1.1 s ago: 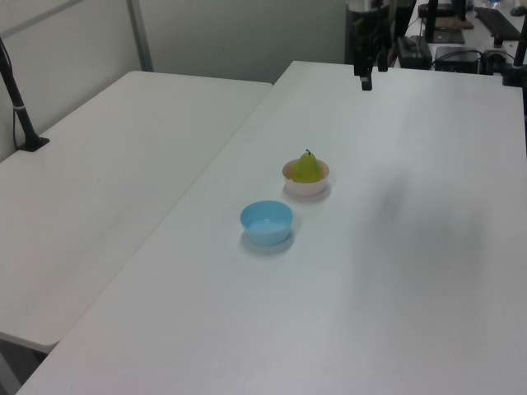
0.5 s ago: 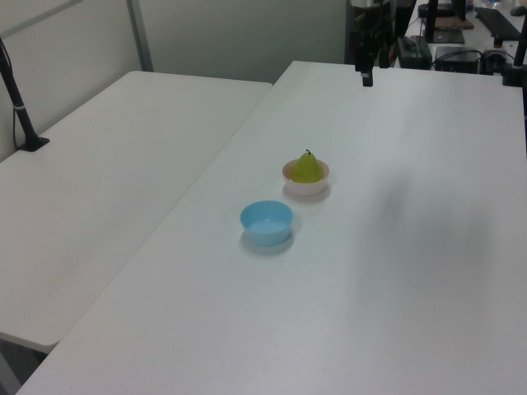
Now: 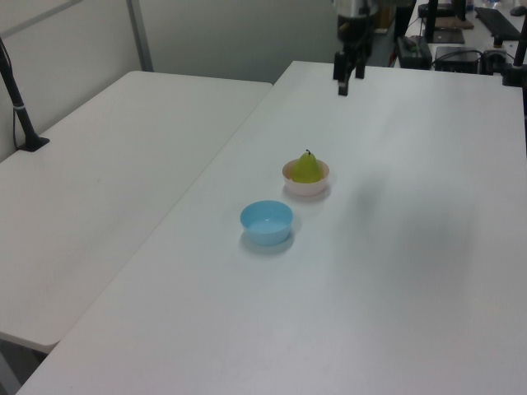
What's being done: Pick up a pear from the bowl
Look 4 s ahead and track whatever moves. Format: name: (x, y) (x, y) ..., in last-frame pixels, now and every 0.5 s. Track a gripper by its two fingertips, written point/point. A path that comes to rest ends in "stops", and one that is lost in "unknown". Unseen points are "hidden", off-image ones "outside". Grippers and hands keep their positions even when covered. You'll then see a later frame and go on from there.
green pear: (307, 170) (307, 170) (307, 170) (304, 167) (306, 145) (341, 137) (355, 144) (356, 156) (360, 161)
gripper: (359, 81)/(343, 96) (329, 125)/(315, 142) (313, 159)/(300, 178) (306, 168)/(297, 181) (309, 137)/(299, 149) (349, 119)/(341, 131) (358, 145)/(351, 158) (358, 151)/(352, 164) (361, 147)/(351, 168)

